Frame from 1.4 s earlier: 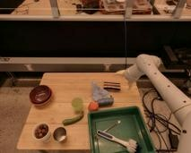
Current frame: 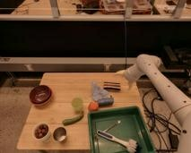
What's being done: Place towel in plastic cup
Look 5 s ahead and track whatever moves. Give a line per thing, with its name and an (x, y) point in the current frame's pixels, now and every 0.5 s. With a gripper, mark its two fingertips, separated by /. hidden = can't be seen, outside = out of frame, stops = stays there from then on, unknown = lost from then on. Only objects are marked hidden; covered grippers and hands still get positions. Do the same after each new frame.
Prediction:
blue-grey towel: (100, 92) (100, 92) (100, 92) (100, 92) (100, 92) (100, 92) (100, 92) (100, 93) (98, 93) (95, 92) (91, 87)
robot's right gripper: (128, 88)/(115, 76) (128, 88)/(115, 76) (125, 87)/(110, 78) (114, 88)/(96, 86) (113, 88)/(95, 87) (108, 94)/(90, 95) (107, 95)/(90, 96) (106, 94)/(91, 94) (100, 96)/(94, 96) (97, 95)/(96, 95) (93, 91)/(92, 91)

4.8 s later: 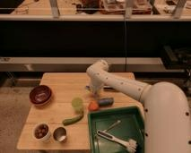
blue-grey towel: (93, 90) (88, 82) (85, 78) (81, 79) (79, 82) (74, 90) (76, 97) (75, 101) (75, 101) (74, 99) (73, 98)
yellow banana: (91, 92) (90, 90) (85, 100) (82, 101) stops
robot's right gripper: (95, 94)/(94, 94) (91, 85)/(90, 85) (88, 79)/(87, 79) (84, 84)/(83, 84) (82, 86)/(80, 87) (76, 94)/(75, 94) (78, 100)/(77, 101) (78, 104)/(77, 104) (81, 103)/(74, 106) (86, 100)/(68, 105) (86, 98)/(68, 103)

